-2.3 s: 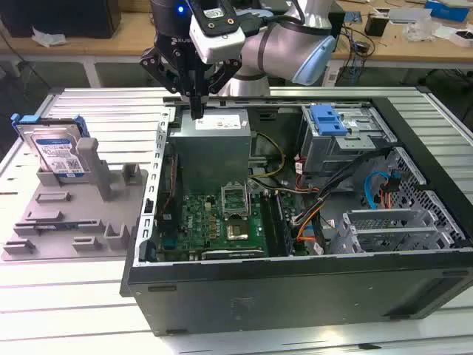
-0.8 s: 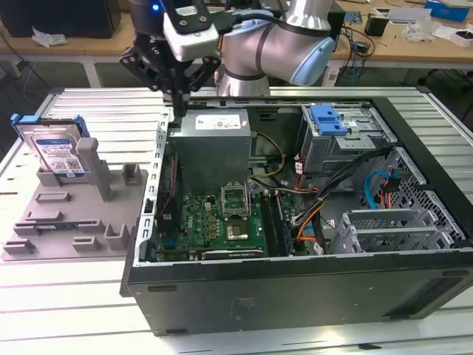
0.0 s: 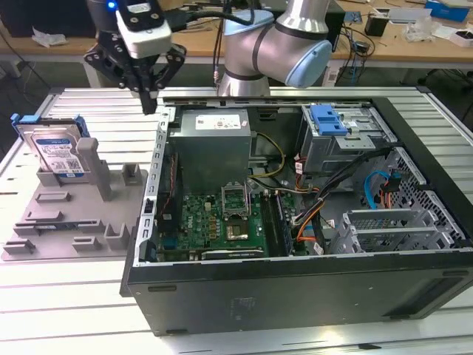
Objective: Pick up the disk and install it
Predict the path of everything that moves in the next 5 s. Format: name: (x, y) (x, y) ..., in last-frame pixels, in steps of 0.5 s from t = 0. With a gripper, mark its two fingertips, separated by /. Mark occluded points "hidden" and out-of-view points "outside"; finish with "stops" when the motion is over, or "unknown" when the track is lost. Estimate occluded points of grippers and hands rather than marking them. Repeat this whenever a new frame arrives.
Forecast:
gripper: (145, 112)/(144, 112) (129, 110)/(129, 110) (116, 109)/(115, 109) (101, 107)/(101, 107) (84, 105)/(84, 105) (71, 103)/(71, 103) (58, 101)/(57, 101) (47, 99)/(47, 99) (38, 95)/(38, 95) (33, 92)/(32, 92) (31, 91)/(31, 91)

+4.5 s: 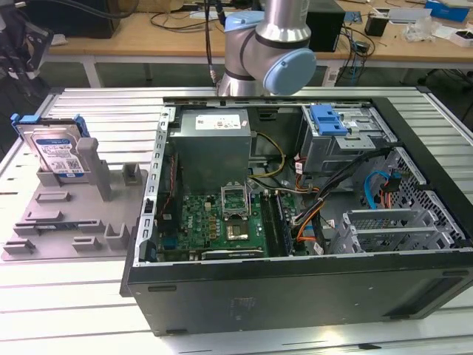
gripper: (33, 92)/(32, 92) (31, 91)/(31, 91) (31, 91)/(31, 91) (31, 91)/(31, 91) (31, 91)/(31, 91) (31, 91)/(31, 91) (31, 91)/(30, 91) (29, 91)/(28, 91) (27, 91)/(27, 91) (27, 91)/(26, 92) (35, 90)/(17, 93)

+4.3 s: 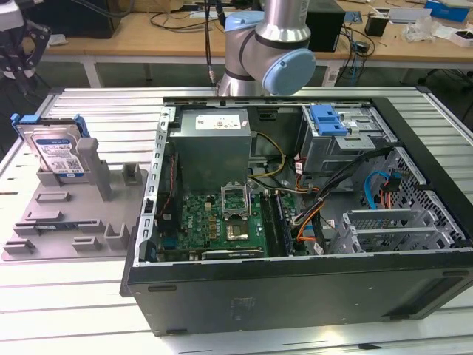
gripper: (27, 91)/(27, 91) (33, 91)/(20, 93) (37, 89)/(14, 94) (36, 90)/(14, 95) (35, 90)/(14, 96) (35, 90)/(13, 97) (34, 89)/(14, 98) (32, 89)/(14, 99) stops

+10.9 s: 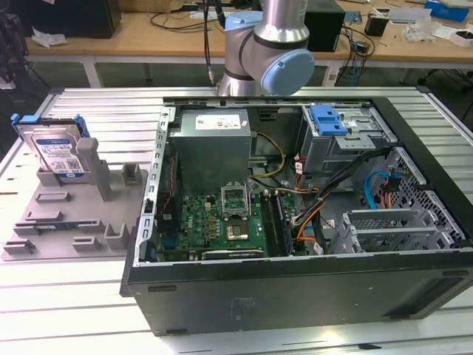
gripper: (24, 90)/(17, 102) (23, 91)/(16, 102) (23, 92)/(16, 103) (24, 94)/(17, 105) (25, 95)/(18, 107) (25, 97)/(19, 108) (26, 99)/(19, 110) (27, 101)/(20, 113) (28, 104)/(22, 115) (29, 105)/(23, 117) (30, 107)/(23, 119)

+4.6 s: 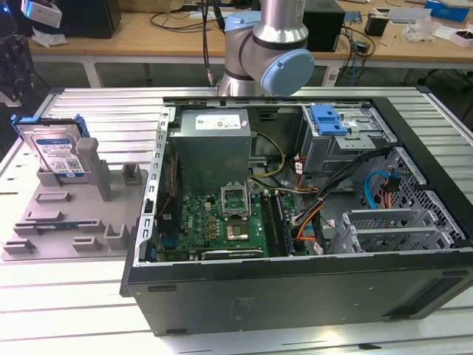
gripper: (30, 106)/(23, 117) (30, 107)/(23, 119) (31, 109)/(24, 121) (32, 111)/(25, 122) (32, 112)/(25, 124) (32, 113)/(25, 125) (33, 115)/(26, 127) (33, 116)/(26, 128) (35, 118)/(27, 129) (36, 119)/(28, 131) (37, 121)/(29, 133)

